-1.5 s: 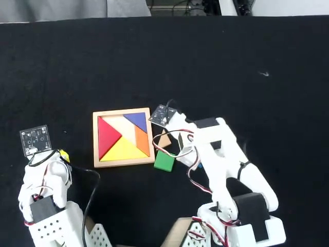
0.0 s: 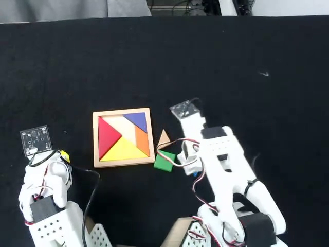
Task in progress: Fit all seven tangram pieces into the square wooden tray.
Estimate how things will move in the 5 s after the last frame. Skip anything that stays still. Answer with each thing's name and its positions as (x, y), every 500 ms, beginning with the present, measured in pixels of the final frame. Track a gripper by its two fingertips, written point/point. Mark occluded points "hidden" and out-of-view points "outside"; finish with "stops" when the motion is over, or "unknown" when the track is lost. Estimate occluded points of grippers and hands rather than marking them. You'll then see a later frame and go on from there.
small blue triangle: (198, 168) (198, 168) (198, 168) (198, 168) (198, 170) (198, 171) (198, 171) (193, 162) (156, 138) (125, 123) (115, 124)
left gripper: (43, 153)/(62, 150) (43, 153)/(62, 150) (43, 153)/(62, 150) (43, 153)/(62, 150) (42, 152)/(61, 149) (41, 151)/(60, 147) (41, 150)/(59, 146) (41, 150)/(59, 146) (41, 150)/(59, 146) (37, 152)/(55, 148) (24, 161)/(40, 154)
right gripper: (195, 166)/(207, 160) (195, 166)/(206, 160) (194, 166)/(206, 161) (193, 166)/(205, 161) (193, 168)/(205, 163) (193, 170)/(205, 166) (192, 170)/(204, 166) (188, 162)/(199, 157) (151, 139)/(161, 133) (120, 123)/(131, 120) (109, 121)/(121, 122)

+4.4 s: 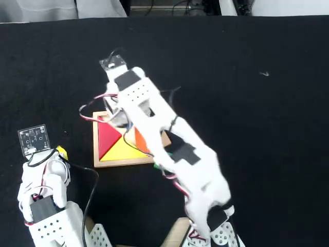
small blue triangle: (129, 123) (115, 123) (117, 125) (118, 126) hidden hidden hidden hidden hidden hidden hidden
left gripper: (41, 150)/(59, 146) (26, 159)/(42, 153) (22, 163)/(38, 156) (20, 166)/(35, 157) (20, 166)/(35, 157) (20, 166)/(35, 157) (21, 165)/(37, 157) stops
right gripper: (123, 124)/(134, 119) (110, 122)/(122, 122) (110, 121)/(123, 122) (117, 126)/(127, 123) (131, 136)/(136, 125) (133, 137)/(137, 126) (127, 132)/(132, 121) (122, 127)/(127, 117) (120, 129)/(125, 118) (119, 130)/(123, 119) (121, 126)/(126, 116)

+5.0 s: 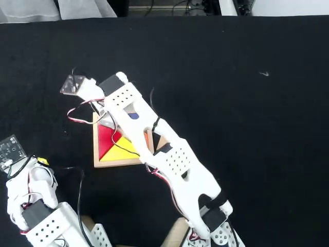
small blue triangle: hidden (118, 121) (113, 122) hidden hidden hidden hidden (111, 118) stops
left gripper: (22, 165)/(38, 157) (22, 165)/(38, 157) (22, 165)/(38, 157) (22, 165)/(38, 157) (22, 165)/(38, 157) (24, 163)/(41, 156) (27, 160)/(46, 154) (31, 157)/(50, 152) (41, 153)/(61, 149) (50, 149)/(72, 146) (58, 146)/(80, 144)
right gripper: (121, 126)/(126, 115) (127, 122)/(133, 113) (121, 125)/(126, 115) (119, 125)/(125, 116) (117, 126)/(123, 117) (130, 131)/(137, 122) (154, 138)/(162, 129) (177, 145)/(187, 136) (176, 155)/(185, 144) (174, 165)/(183, 153) (172, 173)/(181, 159)

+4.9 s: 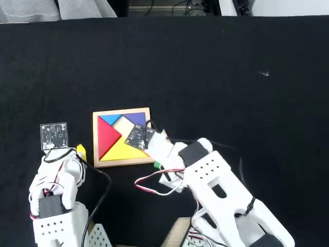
left gripper: (58, 146)/(80, 144) (58, 146)/(80, 144) (58, 146)/(80, 144) (58, 146)/(80, 144) (58, 146)/(80, 144) (54, 147)/(75, 145) (50, 148)/(71, 145) stops
right gripper: (173, 173)/(182, 160) (169, 172)/(179, 157) (163, 171)/(174, 154) (159, 168)/(170, 153) (154, 159)/(165, 144) (137, 144)/(148, 130) (120, 134)/(132, 120) (117, 132)/(129, 118) (116, 131)/(128, 118) (117, 133)/(129, 119) (121, 133)/(133, 120)

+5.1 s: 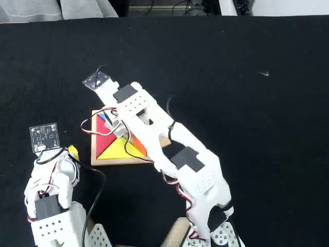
small tan triangle: (163, 140) (163, 140) (163, 140) (163, 140) (163, 140) (164, 141) (165, 144) (167, 149) hidden hidden hidden
right gripper: (122, 132)/(135, 120) (122, 132)/(134, 120) (122, 133)/(132, 123) (138, 134)/(147, 124) (153, 135)/(163, 125) (163, 136)/(173, 127) (166, 139)/(176, 130) (171, 148)/(182, 139) (167, 154)/(179, 145) (162, 155)/(175, 147) (162, 154)/(174, 147)

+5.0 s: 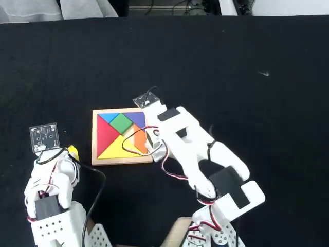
left gripper: (50, 148)/(71, 145) (50, 148)/(71, 145) (50, 148)/(71, 145) (50, 148)/(71, 145) (50, 148)/(71, 145) (50, 148)/(71, 145) (50, 148)/(71, 145) (53, 147)/(74, 145) (48, 120)/(69, 117) (43, 111)/(78, 110) (46, 125)/(80, 123)
right gripper: (162, 154)/(174, 147) (161, 151)/(172, 146) (152, 145)/(162, 141) (131, 135)/(142, 133) (123, 135)/(135, 134) (123, 136)/(135, 135) (122, 135)/(135, 133) (161, 100)/(175, 97) (222, 69)/(235, 70) (224, 88)/(230, 89) (220, 112)/(225, 112)

